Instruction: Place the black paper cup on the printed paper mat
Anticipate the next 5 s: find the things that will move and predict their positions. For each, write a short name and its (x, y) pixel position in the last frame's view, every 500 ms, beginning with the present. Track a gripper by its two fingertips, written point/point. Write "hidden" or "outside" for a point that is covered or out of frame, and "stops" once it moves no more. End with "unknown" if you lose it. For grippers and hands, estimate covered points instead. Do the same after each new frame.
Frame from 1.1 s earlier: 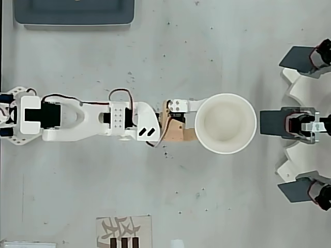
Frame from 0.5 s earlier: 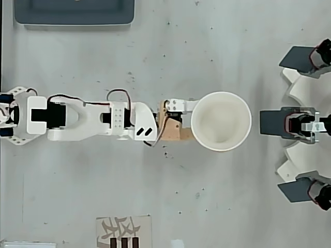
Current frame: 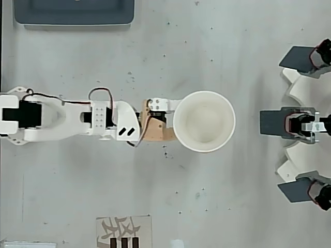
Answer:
black paper cup: (204, 121) (173, 122) (152, 121) (138, 146) (122, 195) (105, 233) (102, 244) (106, 246) (111, 246) (117, 246) (120, 246)
gripper: (207, 124)/(207, 122) (180, 124)/(180, 121) (160, 124)/(160, 121) (149, 145)/(149, 143) (131, 192)/(133, 189) (115, 228)/(116, 226) outside outside outside outside outside

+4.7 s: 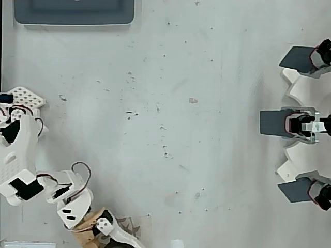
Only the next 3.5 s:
gripper: outside outside outside (71, 247)/(105, 232) (94, 233)/(111, 219) (132, 186)/(135, 179) (152, 140)/(153, 136) (186, 121)/(186, 115)

